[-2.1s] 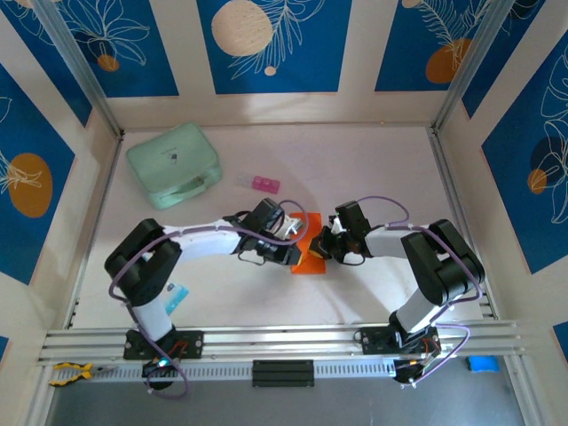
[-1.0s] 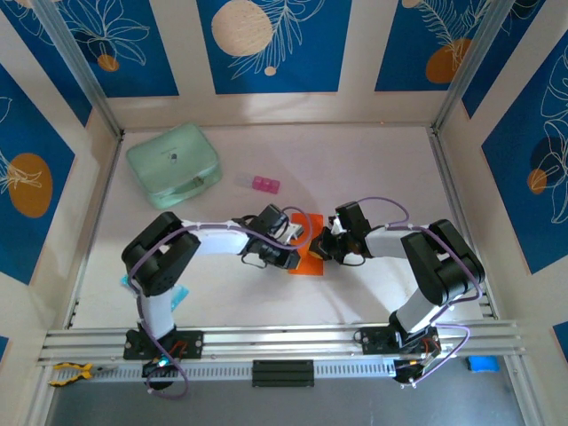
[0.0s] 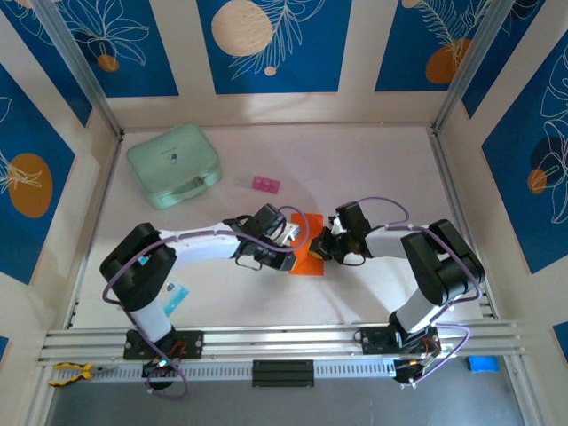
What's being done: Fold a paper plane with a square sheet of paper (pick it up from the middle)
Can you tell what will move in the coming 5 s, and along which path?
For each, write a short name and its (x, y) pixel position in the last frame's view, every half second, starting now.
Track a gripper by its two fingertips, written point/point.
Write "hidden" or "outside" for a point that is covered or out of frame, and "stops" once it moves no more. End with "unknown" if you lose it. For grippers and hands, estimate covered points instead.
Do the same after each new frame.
robot's left gripper: (291, 265)/(293, 266) (301, 265)/(303, 266) (300, 267)/(301, 268) (300, 267)/(301, 268) (301, 267)/(301, 267) (301, 267)/(301, 267) (301, 267)/(301, 267) (304, 263)/(306, 264) (309, 260)/(311, 260) (298, 267)/(301, 267) (290, 272)/(292, 273)
robot's right gripper: (311, 250)/(311, 251) (311, 250)/(311, 251) (312, 251)/(312, 251) (304, 256)/(304, 256) (310, 253)/(311, 254) (325, 242)/(326, 242) (316, 242)/(316, 242) (316, 247)/(316, 247) stops

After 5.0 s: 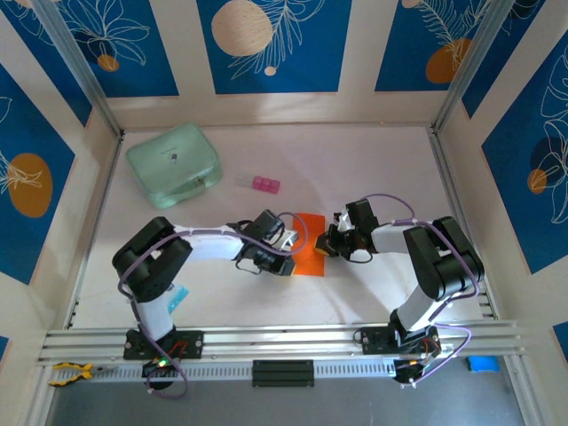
orange sheet of paper: (308, 244) (309, 244) (309, 244) (309, 244) (309, 243) (308, 243) (308, 243) (308, 243) (307, 243) (315, 237) (335, 239)
robot's left gripper: (290, 272)/(292, 273) (286, 263)/(287, 264) (299, 248)/(301, 248) (296, 254)/(297, 254) (296, 254)/(297, 254) (296, 254)/(297, 254) (297, 254)/(297, 255) (296, 254)/(298, 255) (296, 255)/(299, 255) (287, 236)/(297, 240) (251, 220)/(270, 224)
robot's right gripper: (316, 247)/(317, 247) (317, 242)/(319, 243) (319, 258)/(325, 262) (317, 265)/(325, 271) (313, 263)/(322, 269) (313, 250)/(323, 259) (314, 246)/(322, 253) (316, 242)/(322, 247) (318, 242)/(318, 243) (321, 229)/(321, 230) (338, 226)/(339, 226)

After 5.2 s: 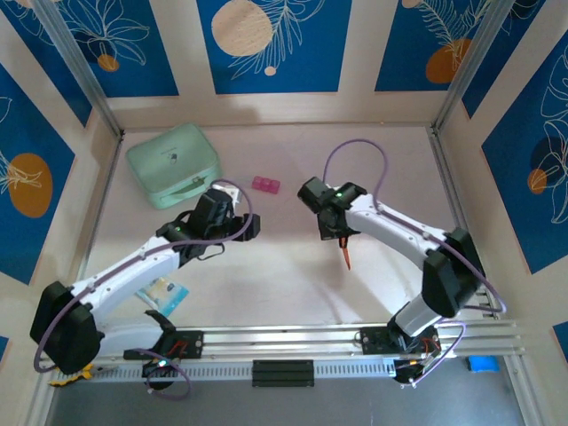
orange sheet of paper: (343, 240) (328, 247) (308, 249) (302, 250) (301, 249) (301, 249) (301, 248) (301, 248) (300, 248) (298, 246) (295, 244)
robot's left gripper: (234, 219)/(255, 221) (212, 220)/(236, 217) (211, 222)/(235, 219) (238, 228)/(255, 226) (266, 241)/(279, 237) (273, 253)/(285, 248) (281, 255)/(288, 252) (284, 255)/(290, 252) (285, 254)/(290, 251) (288, 251)/(288, 251) (284, 243)/(284, 243)
robot's right gripper: (343, 228)/(344, 228) (320, 240)/(321, 239) (288, 244)/(294, 242) (312, 246)/(314, 246) (313, 248)/(313, 248) (311, 252)/(312, 253) (311, 251)/(311, 252) (311, 251)/(311, 252) (311, 251)/(311, 252) (313, 250)/(316, 253) (293, 256)/(305, 251)

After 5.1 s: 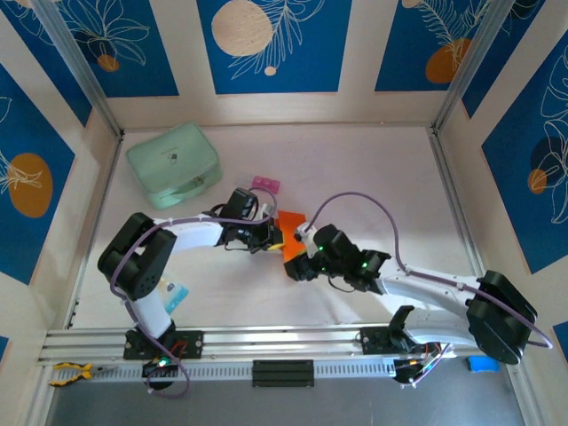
robot's left gripper: (284, 243)/(284, 243) (283, 243)/(284, 242) (283, 243)/(284, 242) (284, 242)/(284, 241) (280, 244)/(285, 241) (259, 233)/(273, 227) (270, 226)/(275, 224) (283, 230)/(286, 229) (284, 238)/(286, 237) stops
robot's right gripper: (288, 263)/(300, 254) (283, 275)/(292, 259) (286, 269)/(291, 261) (291, 264)/(293, 262) (292, 263)/(293, 262) (289, 258)/(290, 258) (280, 261)/(281, 261) (281, 263)/(281, 262) (284, 264)/(285, 264) (293, 259)/(293, 259) (297, 259)/(297, 259)

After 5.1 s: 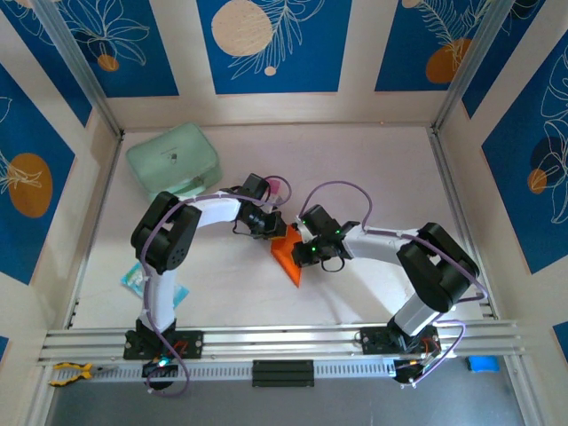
robot's left gripper: (284, 238)/(286, 238) (284, 238)/(286, 238) (284, 238)/(286, 238) (284, 238)/(286, 238) (283, 238)/(285, 237) (275, 228)/(282, 227) (274, 242)/(274, 242) (287, 253)/(288, 253) (286, 257)/(287, 257) (285, 261)/(285, 260) (286, 254)/(287, 254)

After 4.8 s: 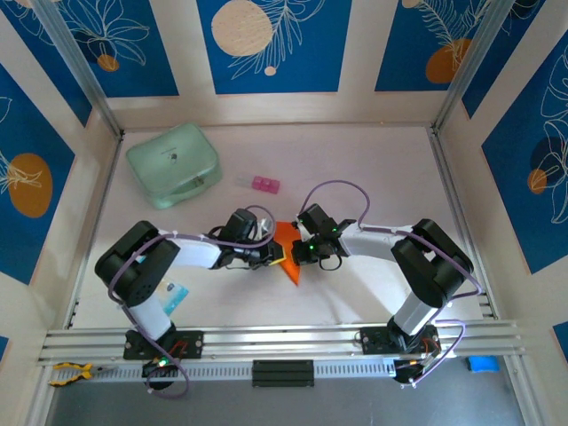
robot's right gripper: (297, 257)/(297, 257) (297, 257)/(297, 257) (296, 247)/(304, 247) (287, 267)/(288, 267) (286, 272)/(286, 272) (294, 280)/(295, 280) (293, 278)/(294, 278) (290, 281)/(291, 281) (297, 291)/(298, 291) (290, 276)/(290, 277) (295, 289)/(295, 289)

